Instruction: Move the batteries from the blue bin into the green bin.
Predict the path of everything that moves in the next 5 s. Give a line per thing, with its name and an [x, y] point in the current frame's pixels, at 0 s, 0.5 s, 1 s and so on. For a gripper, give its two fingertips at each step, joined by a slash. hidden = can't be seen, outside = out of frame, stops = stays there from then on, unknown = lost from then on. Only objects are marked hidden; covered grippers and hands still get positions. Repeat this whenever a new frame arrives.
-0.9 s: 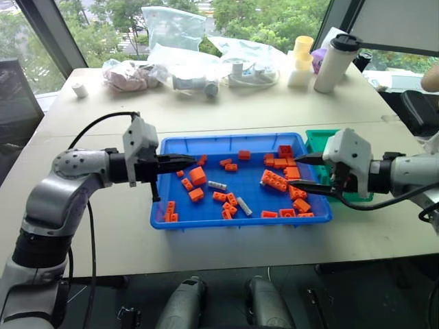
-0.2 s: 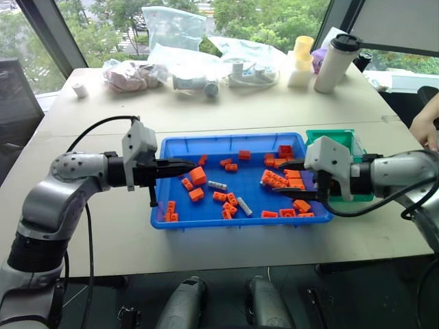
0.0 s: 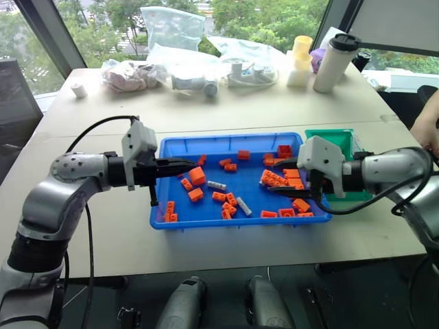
gray battery: [217, 185] [215, 185] [212, 186] [258, 183] [304, 180] [341, 178] hidden hidden [349, 182] stops
gray battery: [244, 206] [242, 206] [239, 206] [239, 206] [239, 206] [239, 206] [241, 206] [243, 202] [295, 139] [329, 154] [341, 181]
left gripper: [196, 163]/[195, 166] [194, 164]/[193, 167] [193, 163]/[193, 166] [198, 162]/[198, 165] [203, 162]/[203, 164] [209, 161]/[208, 164] [208, 164]/[207, 167] [208, 167]/[207, 169] [208, 164]/[207, 167] [210, 162]/[209, 165] [211, 161]/[211, 164]
right gripper: [267, 188]/[273, 165] [209, 187]/[214, 167] [209, 191]/[214, 175] [246, 177]/[257, 158] [284, 163]/[301, 141] [289, 145]/[309, 115] [264, 185]/[274, 159] [246, 209]/[247, 199] [297, 146]/[299, 139] [326, 150]/[338, 133] [284, 161]/[302, 136]

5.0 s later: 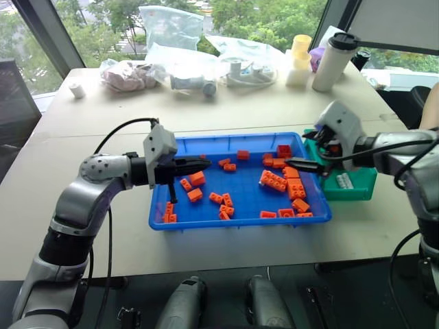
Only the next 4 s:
gray battery: [264, 178] [266, 178] [264, 178] hidden hidden [262, 177] [270, 165] [311, 129] [338, 173]
large orange eight-stud brick: [273, 181] [274, 181] [249, 167] [203, 212] stops
right gripper: [284, 161]/[302, 136] [266, 197]/[276, 174] [244, 176]/[251, 160] [221, 199]/[230, 176] [249, 193]/[258, 171] [261, 187]/[268, 168] [263, 168]/[268, 161] [306, 131]/[312, 124] [335, 167]/[348, 156]

